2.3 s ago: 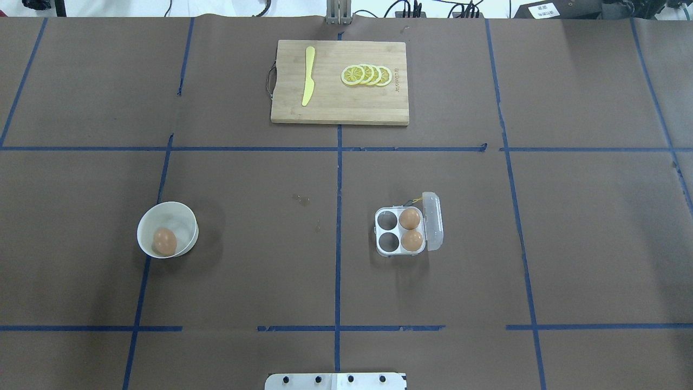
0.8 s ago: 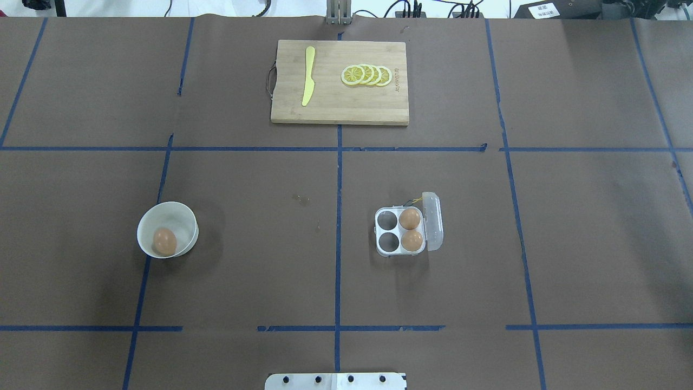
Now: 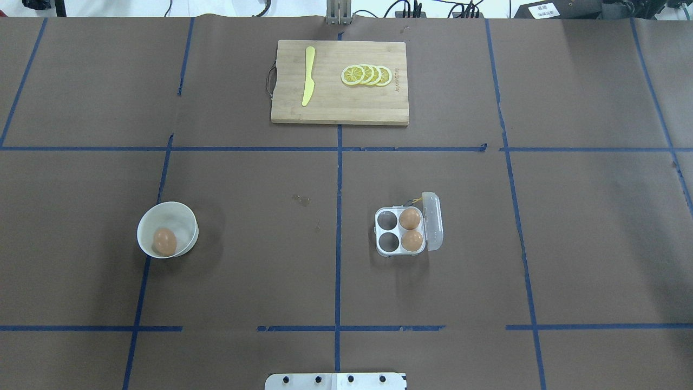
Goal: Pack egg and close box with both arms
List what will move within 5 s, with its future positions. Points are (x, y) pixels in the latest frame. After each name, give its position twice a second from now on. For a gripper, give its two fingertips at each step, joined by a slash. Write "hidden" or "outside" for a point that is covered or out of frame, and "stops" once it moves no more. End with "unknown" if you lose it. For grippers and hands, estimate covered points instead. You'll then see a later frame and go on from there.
robot's left gripper: outside outside (58, 171)/(90, 171) (128, 209)/(155, 203) (151, 213)/(174, 207) (154, 219)/(177, 214) (159, 230)/(182, 226) (154, 233)/(180, 229) (153, 236)/(180, 232) (156, 241)/(184, 236) (156, 242)/(185, 238)

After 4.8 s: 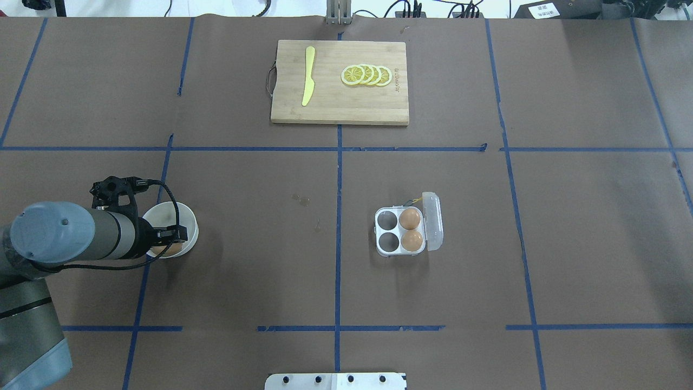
brown egg: (166, 244) (166, 244) (166, 245) (168, 239) (165, 204) (220, 182) (296, 184) (344, 207) (388, 228) (394, 232) (392, 235)
robot's left gripper: (156, 242)/(184, 238) (158, 244)/(187, 239) (163, 244)/(190, 240) (161, 237)/(188, 234) (145, 197)/(173, 195) (209, 170)/(236, 163) (296, 181)/(320, 168) (349, 205)/(372, 193) (380, 224)/(404, 215) (385, 229)/(410, 221) (385, 233)/(409, 226)

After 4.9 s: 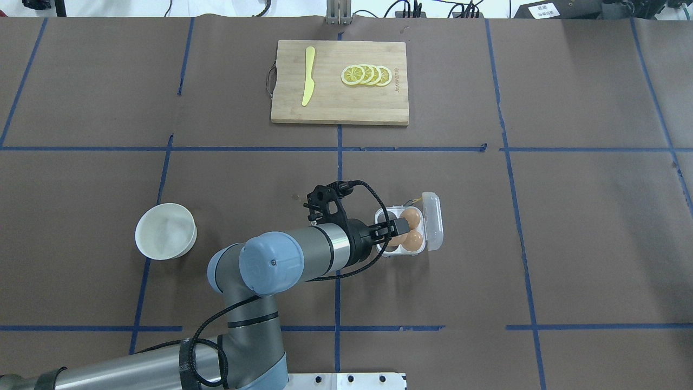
brown egg: (392, 235) (393, 235) (394, 234) (395, 232) (394, 230) (394, 229) (394, 227) (392, 223) stops
robot's left gripper: (385, 233)/(409, 225) (388, 234)/(412, 226) (389, 233)/(413, 226) (388, 231)/(412, 224) (387, 229)/(411, 222) (385, 228)/(412, 221) (384, 229)/(412, 221) (384, 222)/(414, 214) (376, 218)/(412, 209) (371, 213)/(407, 204) (341, 204)/(378, 200)

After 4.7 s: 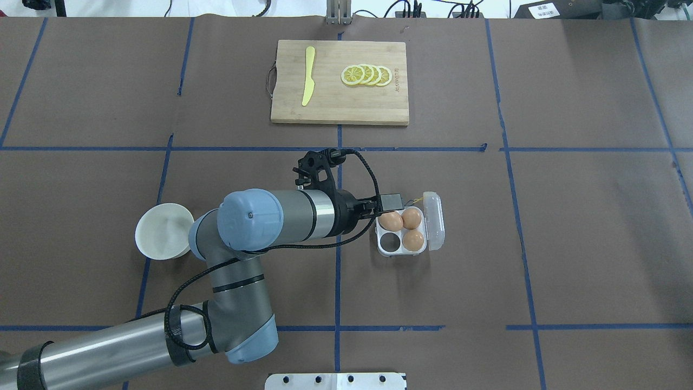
robot's left gripper: (365, 211)/(402, 204) (317, 196)/(354, 193) (221, 141)/(262, 150) (63, 78)/(103, 102) outside outside outside outside outside outside outside
robot's right gripper: outside outside outside outside (658, 157)/outside (558, 196)/(602, 198) (439, 216)/(481, 218) (372, 197)/(418, 202) (424, 146)/(473, 150) (539, 116)/(590, 107) (689, 107)/outside

